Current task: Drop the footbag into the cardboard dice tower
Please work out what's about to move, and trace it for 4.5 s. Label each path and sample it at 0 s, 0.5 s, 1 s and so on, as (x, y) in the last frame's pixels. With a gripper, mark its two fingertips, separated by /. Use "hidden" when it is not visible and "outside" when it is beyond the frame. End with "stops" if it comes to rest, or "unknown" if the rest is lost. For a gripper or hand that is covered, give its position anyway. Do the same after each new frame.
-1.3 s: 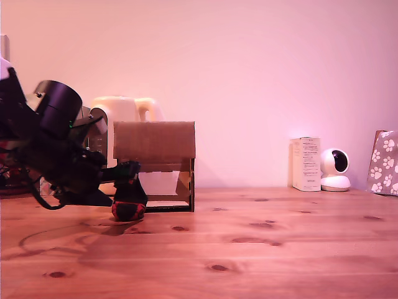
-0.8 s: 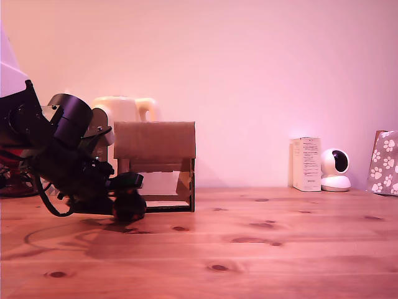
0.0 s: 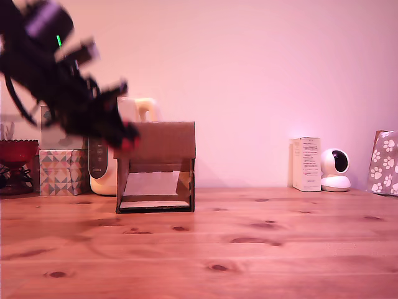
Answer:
red and black footbag: (123, 135) (126, 64) (139, 55) (143, 113) (139, 149) (135, 185) (133, 207) stops
gripper: (127, 143)/(132, 141) (131, 69)/(135, 67) (143, 59)/(148, 58) (146, 118)/(150, 117) (134, 109)/(160, 102) (143, 110)/(151, 107) (146, 67)/(146, 67) (138, 76)/(138, 76) (96, 98)/(97, 98) unknown

